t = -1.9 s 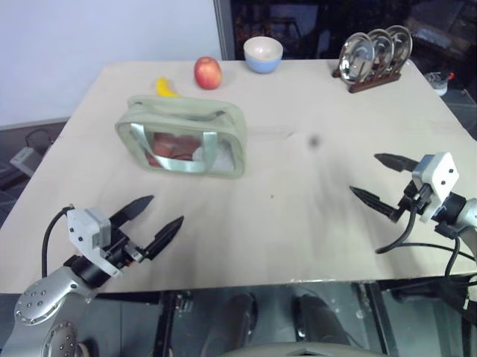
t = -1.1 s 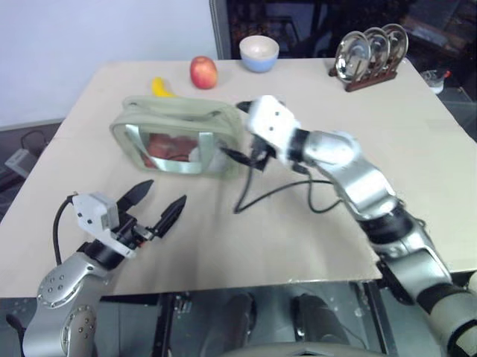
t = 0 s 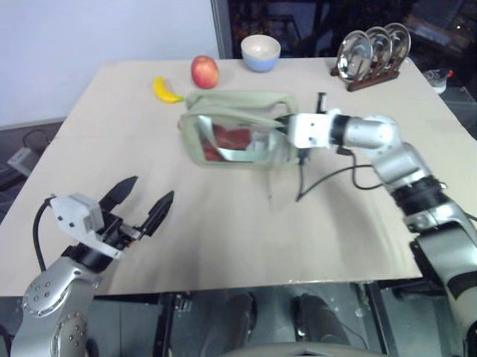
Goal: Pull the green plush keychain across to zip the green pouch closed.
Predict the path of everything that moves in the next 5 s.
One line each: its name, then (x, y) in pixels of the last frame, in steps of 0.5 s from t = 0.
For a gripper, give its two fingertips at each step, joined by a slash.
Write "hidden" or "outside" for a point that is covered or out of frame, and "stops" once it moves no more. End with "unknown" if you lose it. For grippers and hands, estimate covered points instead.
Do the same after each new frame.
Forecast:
green pouch: (240, 129) (272, 141) (276, 144) (277, 142) (272, 158) (270, 165) (269, 166) (265, 167) stops
green plush keychain: (183, 129) (213, 132) (218, 132) (219, 131) (208, 159) (208, 165) (195, 132) (229, 130) (236, 129) stops
left gripper: (138, 176)/(174, 191) (149, 158)/(181, 173) (154, 153)/(185, 169) (159, 148)/(189, 165) (165, 150)/(194, 167) (188, 153)/(208, 176) (184, 127)/(191, 137) (227, 104)/(227, 130) (186, 123)/(195, 142) (189, 168)/(200, 181) (204, 176)/(209, 178)
right gripper: (274, 127)/(274, 120) (307, 148)/(305, 139) (295, 147)/(301, 129) (286, 137)/(291, 128) (282, 147)/(283, 140) (280, 160)/(281, 152) (278, 162)/(278, 154) (273, 160)/(273, 152) (268, 161)/(269, 153) stops

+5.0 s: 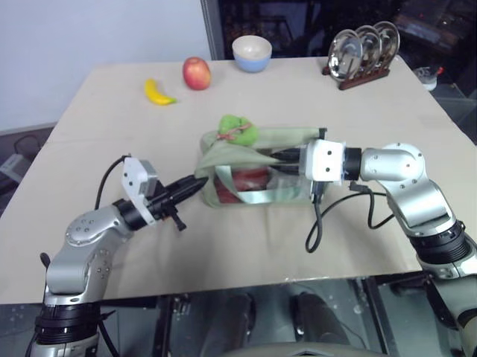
green pouch: (262, 167) (266, 167) (264, 167) (264, 167) (264, 167) (262, 167) (262, 163) (254, 152) (254, 157) stops
green plush keychain: (237, 130) (238, 129) (237, 129) (235, 129) (231, 128) (231, 118) (239, 90) (313, 75) (332, 137) (333, 158) (329, 161)
left gripper: (204, 176)/(209, 178) (206, 175)/(210, 178) (205, 176)/(209, 178) (204, 176)/(208, 179) (204, 177)/(208, 180) (203, 175)/(207, 178) (202, 168)/(207, 170) (195, 167)/(200, 168) (195, 164)/(200, 166) stops
right gripper: (269, 164)/(270, 155) (244, 129)/(252, 99) (244, 150)/(240, 123) (238, 143)/(241, 115) (232, 141)/(232, 115) (237, 125)/(235, 118) (246, 93)/(245, 85) (320, 80)/(320, 73) (333, 143)/(336, 139) (334, 166)/(337, 161) (331, 168)/(334, 164)

